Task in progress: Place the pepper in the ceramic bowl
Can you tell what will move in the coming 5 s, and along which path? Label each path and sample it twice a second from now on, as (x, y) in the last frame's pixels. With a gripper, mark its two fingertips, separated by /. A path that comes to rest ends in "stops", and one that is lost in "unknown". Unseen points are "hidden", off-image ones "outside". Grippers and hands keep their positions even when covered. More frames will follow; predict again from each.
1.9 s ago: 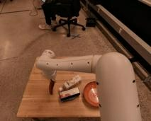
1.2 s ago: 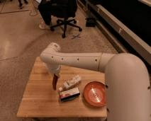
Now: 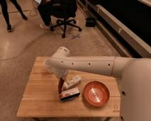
dark red pepper: (61, 85) (62, 85) (63, 91) (66, 88) (70, 88) (74, 88) (76, 88) (81, 88) (85, 89) stops
robot's right gripper: (63, 81)/(57, 80) (65, 80)/(59, 79) (66, 86)/(60, 85) (69, 83)/(63, 82) (74, 83)/(68, 81) (75, 83)/(69, 81) (80, 83)/(74, 80) (83, 83)/(77, 81) (88, 84)/(82, 81) (87, 84)/(81, 81) (89, 85)/(84, 82)

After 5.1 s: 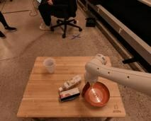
dark red pepper: (86, 89) (87, 89) (89, 89) (88, 90) (88, 90) (93, 90) (91, 91) (92, 90) (91, 90) (90, 91) (89, 90)
robot's right gripper: (90, 85)/(84, 82) (90, 85)/(85, 82) (92, 86)/(87, 82) (92, 86)/(86, 83) (92, 86)/(87, 82) (97, 87)/(92, 83) (96, 87)/(91, 83) (96, 87)/(91, 83) (94, 87)/(89, 83) stops

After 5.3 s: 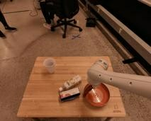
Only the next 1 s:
robot's right gripper: (92, 87)/(88, 83) (94, 87)/(89, 83) (96, 88)/(89, 81)

